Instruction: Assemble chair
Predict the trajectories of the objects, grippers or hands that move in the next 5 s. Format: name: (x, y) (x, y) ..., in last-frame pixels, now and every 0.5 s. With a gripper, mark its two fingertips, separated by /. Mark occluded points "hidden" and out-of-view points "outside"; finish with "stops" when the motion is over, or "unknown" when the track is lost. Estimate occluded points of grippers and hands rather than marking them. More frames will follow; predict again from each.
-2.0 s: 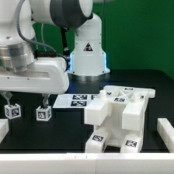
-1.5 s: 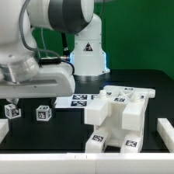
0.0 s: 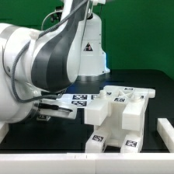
white cube nut with markers: (44, 113) (43, 113) (44, 108) (42, 96) (55, 76) (60, 71) (96, 70) (120, 74) (135, 79) (137, 83) (139, 86)
gripper: (35, 109)/(57, 112) (39, 110)/(52, 112) (40, 105)/(50, 106) (37, 94)/(49, 93) (46, 78)/(59, 78) (55, 73)/(69, 73) (90, 73)/(104, 73) (104, 75)/(119, 75) (127, 82)/(141, 82) (128, 84)/(143, 83) (132, 90)/(147, 90)

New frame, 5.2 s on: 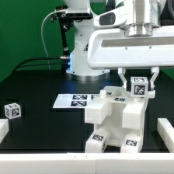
white cube nut with markers: (139, 87) (138, 90) (138, 91) (137, 91) (137, 91) (137, 91) (137, 91) (138, 91) stops
gripper: (131, 91)/(146, 91) (130, 94)/(144, 94) (128, 94)/(146, 94) (121, 94)/(154, 94) (118, 86)/(150, 87) (121, 87)/(156, 89) (125, 93)/(160, 95) (128, 94)/(149, 95) (132, 94)/(145, 96) (133, 93)/(145, 96) (135, 93)/(144, 97)

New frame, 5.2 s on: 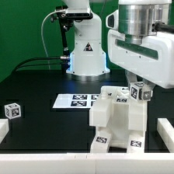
gripper: (136, 93)/(143, 97) (136, 92)/(145, 98) (131, 90)/(159, 96) (123, 93)/(157, 94) (128, 93)/(150, 94) (133, 93)/(146, 95) (135, 93)/(146, 96) (135, 93)/(142, 97) (137, 94)/(141, 98) (129, 93)/(154, 100) (122, 94)/(155, 97)

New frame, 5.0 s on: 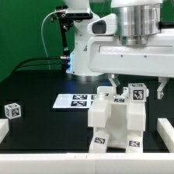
white cube nut with markers: (137, 93) (137, 93) (135, 93) (136, 94) (136, 93) (136, 93) (136, 93) (137, 93) (139, 93) (142, 93) (145, 93)
white chair assembly: (119, 119) (119, 119) (117, 119) (119, 119) (118, 119) (118, 119) (118, 119) (119, 118) (120, 118) (123, 117) (126, 117)
gripper: (122, 94)/(155, 97) (131, 95)/(145, 97) (131, 95)/(141, 98) (136, 95)/(139, 99) (137, 94)/(138, 100) (132, 94)/(151, 102) (123, 93)/(153, 98) (132, 94)/(144, 97) (134, 94)/(140, 98) (140, 93)/(140, 97) (147, 93)/(143, 97)

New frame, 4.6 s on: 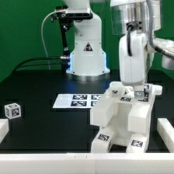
white cube nut with markers: (142, 93) (146, 93) (150, 94) (152, 94) stops
white chair assembly: (124, 116) (127, 117) (129, 117) (131, 117) stops
gripper: (142, 93)/(141, 97) (147, 93)/(144, 97) (152, 94)/(148, 98) (153, 92)/(146, 102) (145, 79)/(141, 87) (141, 76)/(137, 84) (131, 75)/(131, 82) (113, 76)/(125, 80) (82, 82)/(105, 83) (61, 84)/(88, 84) (37, 91)/(66, 90)

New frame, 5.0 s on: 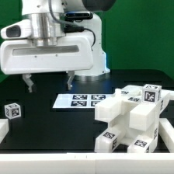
gripper: (37, 91)/(66, 90) (30, 92)/(59, 90) (20, 93)/(48, 91) (20, 93)/(48, 91) (12, 93)/(38, 90) (7, 94)/(33, 90) (0, 104)/(26, 100) (0, 105)/(26, 100) (3, 108)/(28, 103) (3, 108)/(27, 104) (2, 110)/(26, 106)

